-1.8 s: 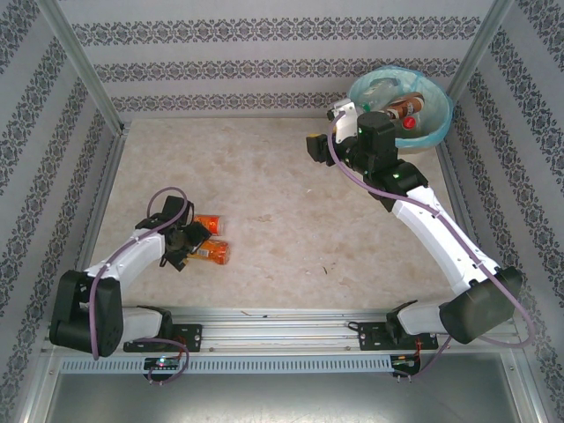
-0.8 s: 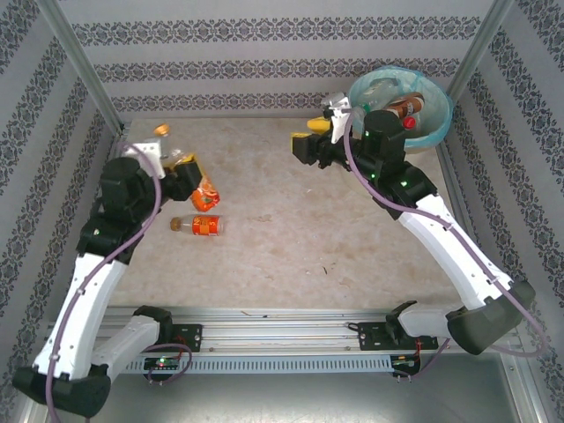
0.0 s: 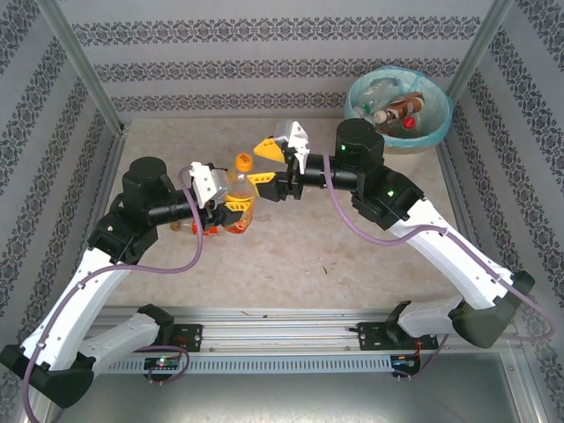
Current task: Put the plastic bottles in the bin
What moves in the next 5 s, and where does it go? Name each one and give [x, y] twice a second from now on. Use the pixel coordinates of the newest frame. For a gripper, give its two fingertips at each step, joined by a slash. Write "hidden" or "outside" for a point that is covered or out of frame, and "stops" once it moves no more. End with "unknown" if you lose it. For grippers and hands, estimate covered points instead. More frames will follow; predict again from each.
plastic bottle with orange label and bright orange cap: [240, 196] [246, 197] [289, 149] [336, 139] [384, 129] [412, 124] stops
robot's left gripper: [244, 183]/[250, 203] [249, 186]/[255, 207] [239, 165]/[258, 204] [242, 163]/[262, 201] [241, 167]/[261, 204] [242, 171]/[262, 208] [244, 174]/[262, 210] [245, 177]/[263, 213] [245, 178]/[263, 213] [244, 178]/[262, 214] [240, 176]/[260, 211]
robot's right gripper: [247, 178]/[255, 154] [242, 176]/[244, 166] [283, 127]/[290, 118] [387, 52]/[399, 46] [414, 76]/[425, 73] [426, 91]/[436, 91] [425, 93]/[434, 94] [425, 93]/[434, 94] [424, 93]/[434, 94] [411, 104]/[435, 106] [418, 106]/[428, 108]

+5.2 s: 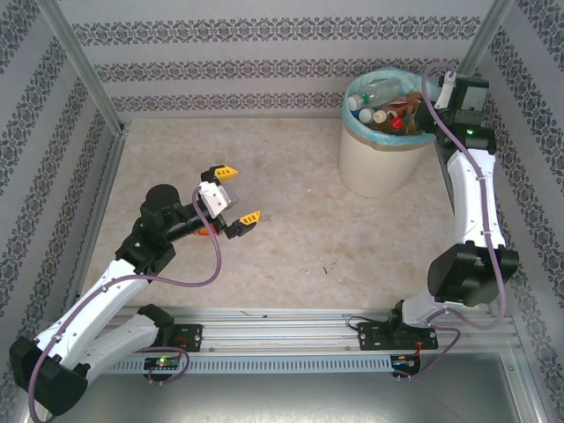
clear juice bottle with red-orange label: [197, 225] [197, 225] [197, 225] [197, 225] [197, 225] [198, 224] [209, 217] [213, 197] [235, 166] [243, 175] [245, 176]
robot's left gripper: [239, 175]/[259, 210] [236, 174]/[257, 209] [201, 150]/[234, 170] [182, 198]/[208, 185] [190, 223]/[209, 198] [193, 234]/[210, 208] [213, 229]/[225, 216] [209, 197]/[223, 189] [231, 170]/[244, 184] [238, 178]/[248, 197] [238, 181]/[248, 200]
robot's right gripper: [422, 111]/[430, 113] [418, 114]/[433, 117] [412, 91]/[440, 94] [373, 114]/[400, 113] [370, 122]/[396, 121] [369, 124]/[396, 122] [371, 123]/[397, 121] [348, 125]/[372, 120] [264, 171]/[275, 145] [250, 176]/[258, 148] [248, 176]/[252, 161]

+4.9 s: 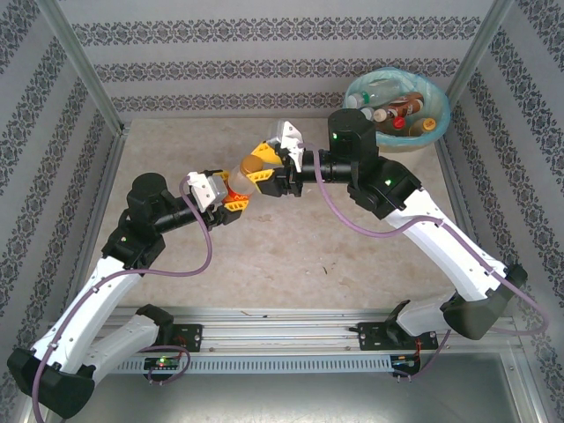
clear juice bottle with red-orange label: [242, 179] [256, 162] [335, 108] [375, 108] [390, 108] [380, 105] [378, 108] [385, 117] [390, 124] stops
robot's left gripper: [238, 181]/[247, 200] [229, 165]/[251, 198] [222, 157]/[249, 189] [223, 163]/[249, 193] stops
robot's right gripper: [248, 177]/[251, 159] [261, 156]/[267, 143] [377, 80]/[391, 73] [393, 98]/[405, 94] [392, 100]/[404, 96] [379, 81]/[391, 76] [399, 86]/[408, 88] [411, 93]/[428, 102] [420, 87]/[438, 93] [396, 121]/[401, 122] [390, 106]/[397, 108]

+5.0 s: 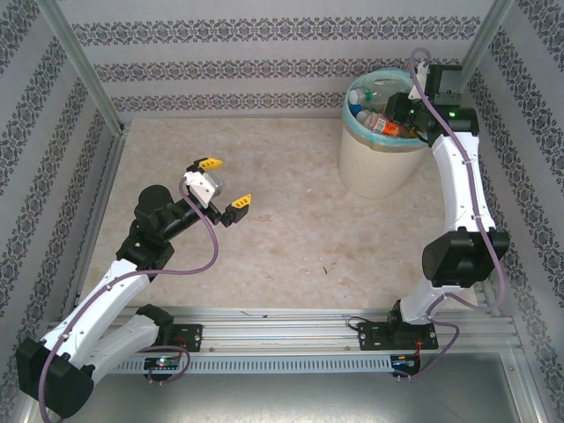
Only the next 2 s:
robot's left gripper: [224, 165]/[250, 194] [197, 150]/[231, 162] [152, 189]/[185, 182] [158, 204]/[189, 202] [163, 200]/[193, 198]
robot's right gripper: [390, 107]/[397, 108] [405, 110]/[414, 112] [392, 192]/[407, 194] [371, 208]/[389, 208] [372, 198]/[401, 201]

